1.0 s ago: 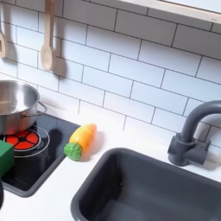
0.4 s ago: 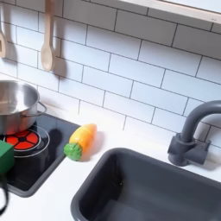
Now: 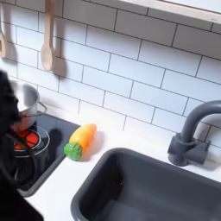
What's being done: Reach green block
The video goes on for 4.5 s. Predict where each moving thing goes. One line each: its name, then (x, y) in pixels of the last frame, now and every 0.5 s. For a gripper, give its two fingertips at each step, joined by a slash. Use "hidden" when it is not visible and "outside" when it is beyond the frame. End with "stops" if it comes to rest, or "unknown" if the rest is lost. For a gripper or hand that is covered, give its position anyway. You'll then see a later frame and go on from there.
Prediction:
black robot gripper: outside outside (6, 167)/(0, 158) (7, 163)/(0, 153) (9, 155)/(0, 145) (11, 149)/(0, 140) (12, 155)/(0, 146) (11, 166)/(0, 157) (7, 176)/(0, 166) (9, 175)/(0, 166)

